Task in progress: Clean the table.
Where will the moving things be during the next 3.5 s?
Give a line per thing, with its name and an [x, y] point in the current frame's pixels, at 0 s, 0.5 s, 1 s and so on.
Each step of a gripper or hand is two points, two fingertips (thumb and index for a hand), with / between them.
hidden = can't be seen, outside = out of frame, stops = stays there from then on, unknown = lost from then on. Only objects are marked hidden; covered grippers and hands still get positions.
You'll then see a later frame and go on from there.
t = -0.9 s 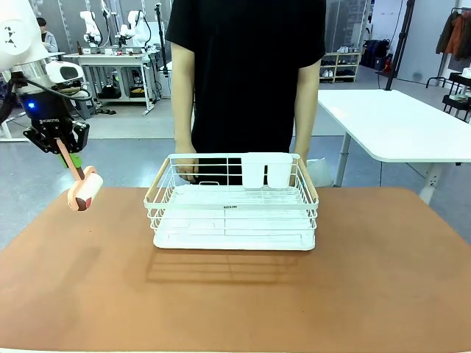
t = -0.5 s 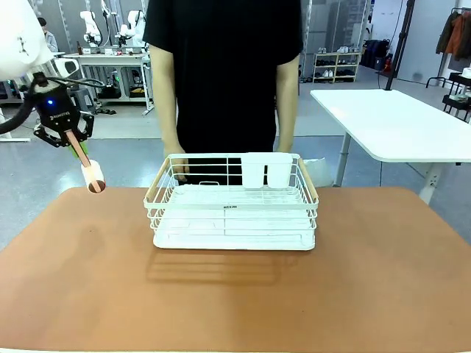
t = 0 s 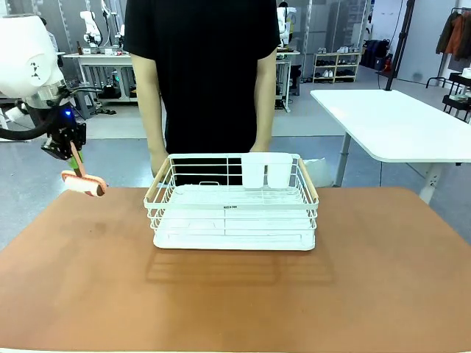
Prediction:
pink lint roller: [83, 179] [100, 190] [102, 199] [103, 207] [102, 210] [103, 211] [101, 215] [99, 219]
human hand on the left: [169, 177]/[165, 185] [183, 174]/[181, 182] [198, 176]/[195, 183] [194, 176]/[191, 183] [191, 176]/[188, 182] stops
human hand on the right: [250, 171]/[252, 179] [271, 174]/[272, 182] [274, 175]/[275, 183] [273, 175]/[274, 183] [271, 174]/[272, 182] stops
robot's left gripper: [79, 162]/[74, 166] [93, 173]/[90, 178] [96, 184]/[93, 189] [96, 187]/[91, 196] [97, 186]/[85, 204] [91, 189]/[72, 210] stops

